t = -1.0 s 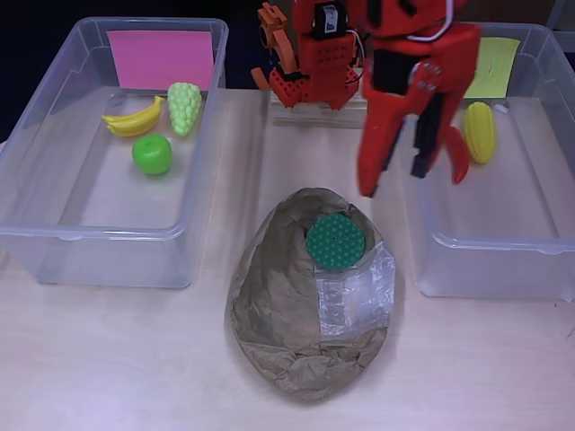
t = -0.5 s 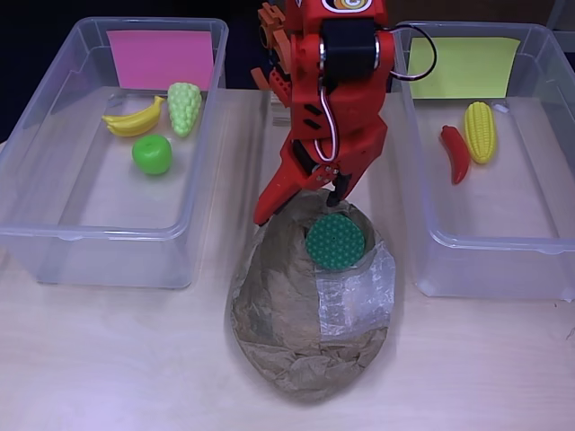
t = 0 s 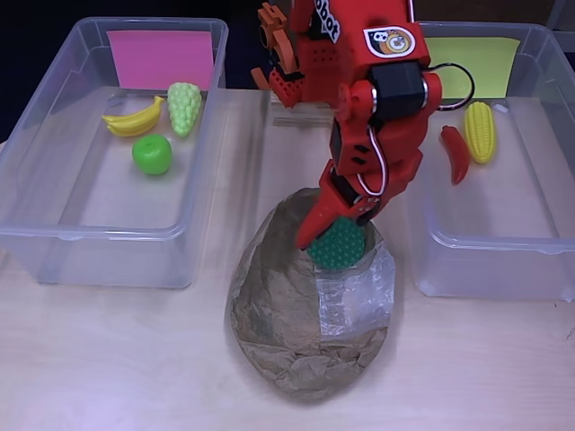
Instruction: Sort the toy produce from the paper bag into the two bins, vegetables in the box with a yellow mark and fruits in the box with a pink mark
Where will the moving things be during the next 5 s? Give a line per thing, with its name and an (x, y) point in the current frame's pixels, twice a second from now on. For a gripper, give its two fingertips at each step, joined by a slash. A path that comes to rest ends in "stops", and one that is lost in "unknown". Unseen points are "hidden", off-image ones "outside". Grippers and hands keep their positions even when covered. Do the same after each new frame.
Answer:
dark green toy broccoli: (335, 242) (335, 244) (329, 244) (363, 181) (427, 126) (477, 113) (442, 143) (435, 149) stops
gripper: (364, 222)/(310, 248) (350, 242)/(300, 264) (330, 246)/(304, 258) (327, 212)/(317, 216) (431, 124)/(422, 128) (481, 117)/(472, 120) (457, 119)/(416, 124) (511, 117)/(486, 127) (467, 146)/(467, 146) (308, 181)/(308, 181) (305, 180)/(305, 180)

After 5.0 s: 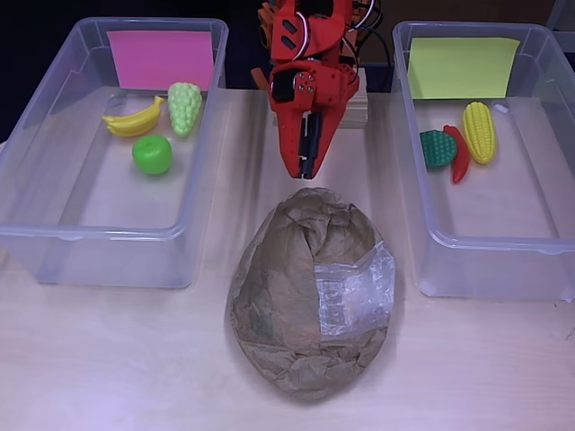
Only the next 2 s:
gripper: (305, 180)/(305, 180) (305, 175)/(299, 174) (304, 166)/(304, 167) (304, 166)/(304, 166) unknown

